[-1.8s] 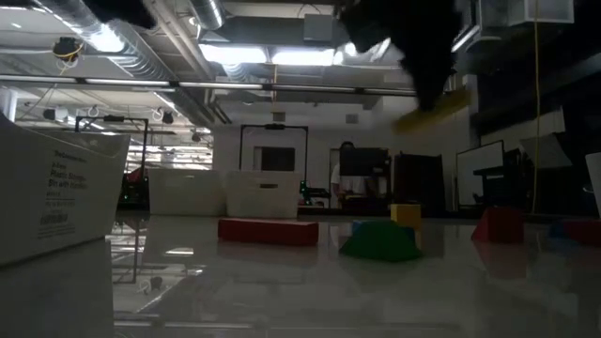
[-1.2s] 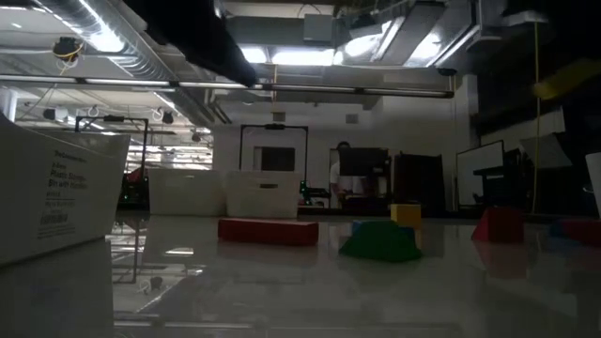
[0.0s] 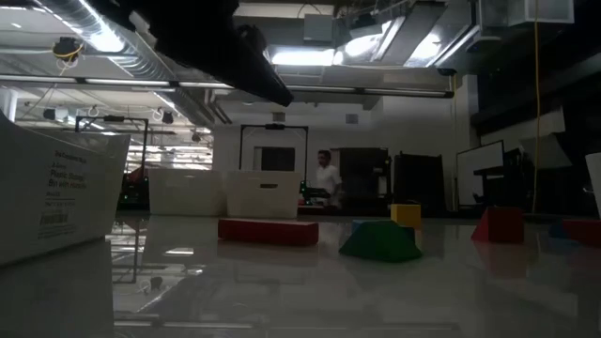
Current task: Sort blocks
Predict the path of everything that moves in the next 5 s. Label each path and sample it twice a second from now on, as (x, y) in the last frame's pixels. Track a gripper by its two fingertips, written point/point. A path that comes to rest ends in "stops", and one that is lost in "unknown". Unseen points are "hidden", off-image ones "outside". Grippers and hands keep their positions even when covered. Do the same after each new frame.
long red block: (268, 232) (268, 232) (268, 232) (196, 160) (124, 87) (53, 15) hidden hidden hidden hidden hidden
flat blue block: (383, 234) (383, 234) (383, 234) (383, 234) (383, 234) (383, 234) (383, 234) (383, 234) (383, 234) (383, 234) (396, 235)
robot's left gripper: (291, 102)/(280, 95) (287, 186)/(271, 187) (278, 224)/(262, 227) (266, 239)/(255, 242) (275, 168)/(266, 164) outside outside outside outside outside outside
robot's right gripper: outside outside outside outside outside (520, 22)/(509, 28) (376, 54)/(394, 69) (342, 128)/(367, 135) (353, 161)/(378, 164) (360, 211)/(386, 206) (360, 233)/(384, 227)

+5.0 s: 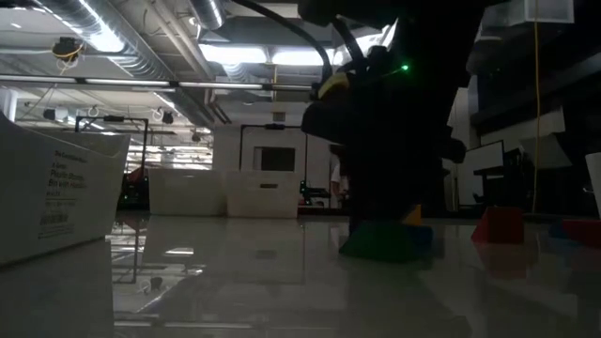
flat blue block: (396, 235) (328, 223) (217, 139) (237, 113) (210, 151) (189, 182) hidden hidden hidden hidden hidden
robot's left gripper: outside outside outside outside outside outside outside outside outside (376, 50)/(362, 35) (427, 139)/(409, 137)
robot's right gripper: (360, 233)/(384, 227) (290, 206)/(302, 205) (201, 115)/(212, 122) (231, 90)/(238, 98) (198, 108)/(206, 115) (193, 112)/(207, 124) (227, 76)/(238, 87) (324, 58)/(331, 65) (383, 58)/(385, 59) (405, 72)/(404, 72) (444, 47)/(441, 49)

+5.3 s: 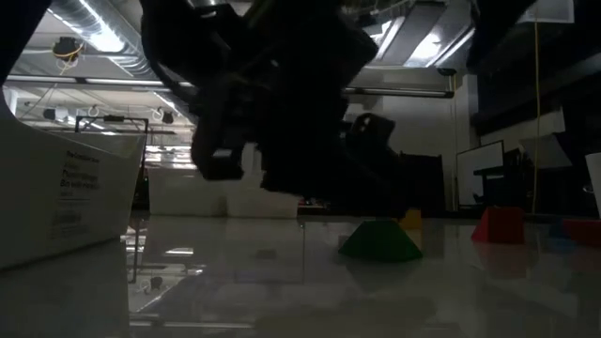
green triangular block: (380, 242) (380, 242) (380, 206) (332, 137) hidden hidden hidden hidden hidden hidden hidden
red triangular block: (500, 225) (500, 225) (500, 225) (500, 225) (501, 226) (504, 227) (507, 227) (494, 223) (462, 214) (447, 215) (442, 218)
robot's left gripper: (431, 204)/(408, 212) (405, 252)/(376, 265) (399, 253)/(384, 259) (338, 137)/(331, 135) (279, 117)/(282, 121) (262, 153)/(268, 159) (269, 139)/(275, 145) (286, 111)/(290, 109) (284, 87)/(281, 77) (280, 79)/(274, 65) (280, 79)/(275, 65)
robot's right gripper: (470, 56)/(468, 60) (486, 109)/(482, 115) (501, 146)/(491, 156) (531, 148)/(505, 159) (520, 207)/(497, 202) (520, 230)/(497, 219) (521, 230)/(498, 220) (501, 219)/(496, 217) (448, 189)/(447, 189) (449, 193)/(448, 193) (486, 208)/(471, 209)

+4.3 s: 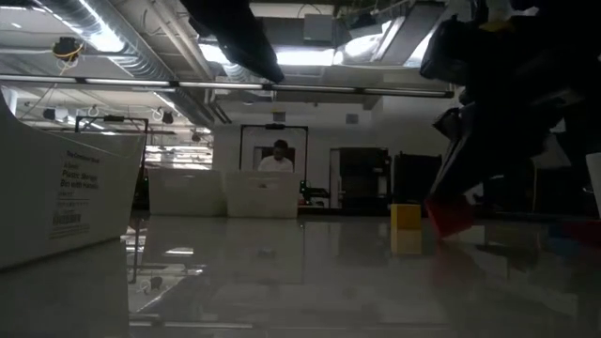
red triangular block: (449, 214) (444, 217) (439, 220) (435, 223) (380, 175) (325, 126) (278, 82) (270, 64) (268, 59) stops
robot's left gripper: (281, 80)/(275, 66) (280, 79)/(275, 65) (280, 79)/(275, 65) (281, 78)/(275, 65) (289, 89)/(283, 76) (250, 103)/(233, 93) (261, 98)/(249, 99) (269, 71)/(259, 78) (278, 62)/(270, 67) stops
robot's right gripper: (440, 190)/(439, 190) (469, 199)/(465, 199) (494, 224)/(471, 222) (454, 238)/(445, 234) (375, 181)/(372, 180) (314, 123)/(314, 125) (280, 66)/(282, 71) (270, 45)/(273, 51) (269, 43)/(272, 49) (267, 37)/(270, 43) (267, 37)/(271, 44)

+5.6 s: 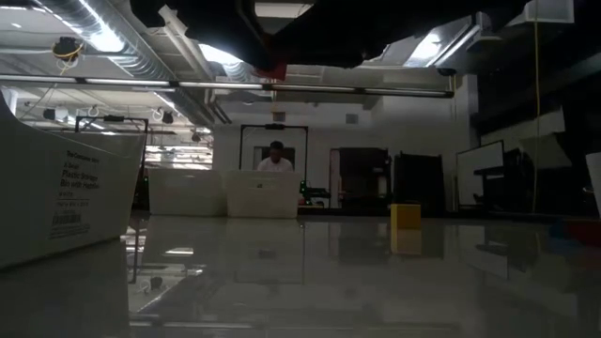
red triangular block: (270, 56) (281, 48) (281, 45) (280, 43) (280, 41) (279, 41) (279, 42) (278, 43) (277, 49) (271, 55) hidden
robot's left gripper: (278, 62)/(275, 64) (281, 56)/(279, 57) (288, 49)/(286, 50) (286, 45)/(285, 43) (286, 44)/(286, 42) (287, 48)/(288, 42) (286, 48)/(287, 44) (286, 47)/(287, 44) (282, 51)/(285, 46) (271, 49)/(273, 44) outside
robot's right gripper: (267, 36)/(275, 48) (281, 25)/(287, 37) (284, 22)/(285, 35) (285, 30)/(286, 35) (284, 26)/(284, 31) (284, 26)/(284, 32) (284, 25)/(284, 31) (283, 24)/(283, 30) (282, 23)/(285, 36) (292, 49)/(293, 56) (308, 86)/(310, 84)

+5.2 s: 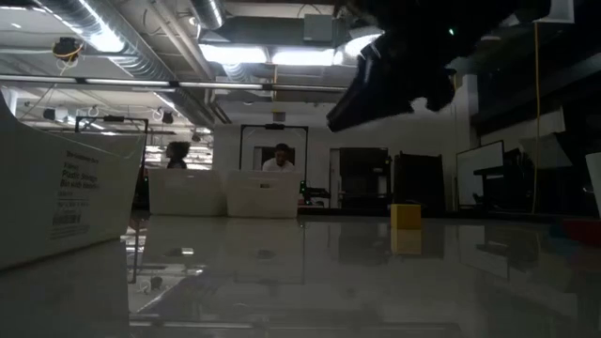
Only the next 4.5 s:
yellow cube: (406, 217) (406, 217) (406, 217) (417, 217) (424, 218) (424, 218) (424, 218) (426, 218) (434, 209) (439, 201)
robot's right gripper: (329, 116)/(328, 109) (353, 158)/(357, 152) (381, 181)/(395, 181) (388, 206)/(405, 205) (393, 215)/(407, 212) (413, 176)/(412, 170) (436, 190)/(425, 185) (433, 210)/(421, 203) (428, 214)/(420, 209) (469, 153)/(457, 154)

